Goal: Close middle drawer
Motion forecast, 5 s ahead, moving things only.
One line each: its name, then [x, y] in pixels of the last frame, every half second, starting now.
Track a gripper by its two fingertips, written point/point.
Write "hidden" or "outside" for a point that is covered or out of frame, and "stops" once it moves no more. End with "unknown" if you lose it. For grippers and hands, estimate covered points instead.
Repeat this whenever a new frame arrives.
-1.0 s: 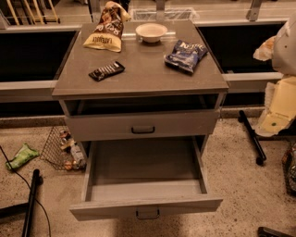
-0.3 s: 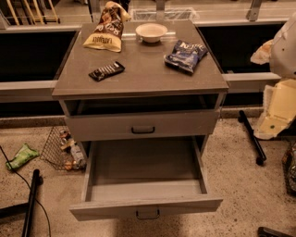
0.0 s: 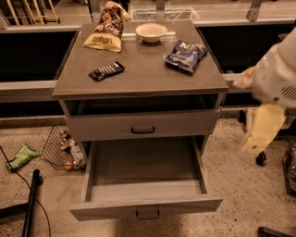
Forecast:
robot gripper: [244, 152]/[234, 84] [205, 185]/[201, 124] [191, 200]/[191, 143] [189, 207]/[193, 151] [191, 218]/[196, 165] [191, 224]/[196, 189] [188, 222]/[189, 210] [188, 221]/[188, 216] [187, 221]/[187, 216] [187, 213]/[187, 209] [186, 207]/[187, 204]

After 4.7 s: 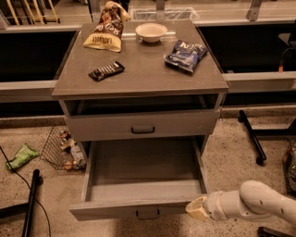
gray drawer with black handle: [145, 176] [145, 171] [145, 167] [145, 164] [145, 164] [144, 160] [144, 157] [144, 155] [144, 152] [144, 148] [144, 141]
robot gripper: [186, 211]/[187, 207] [186, 205]/[187, 202] [186, 200]/[187, 197] [186, 197]/[187, 193] [185, 194]/[185, 191] [184, 189]/[185, 186] [182, 183]/[182, 181] [180, 179]/[180, 177] [176, 178]/[179, 172] [173, 179]/[182, 166] [173, 180]/[191, 156]

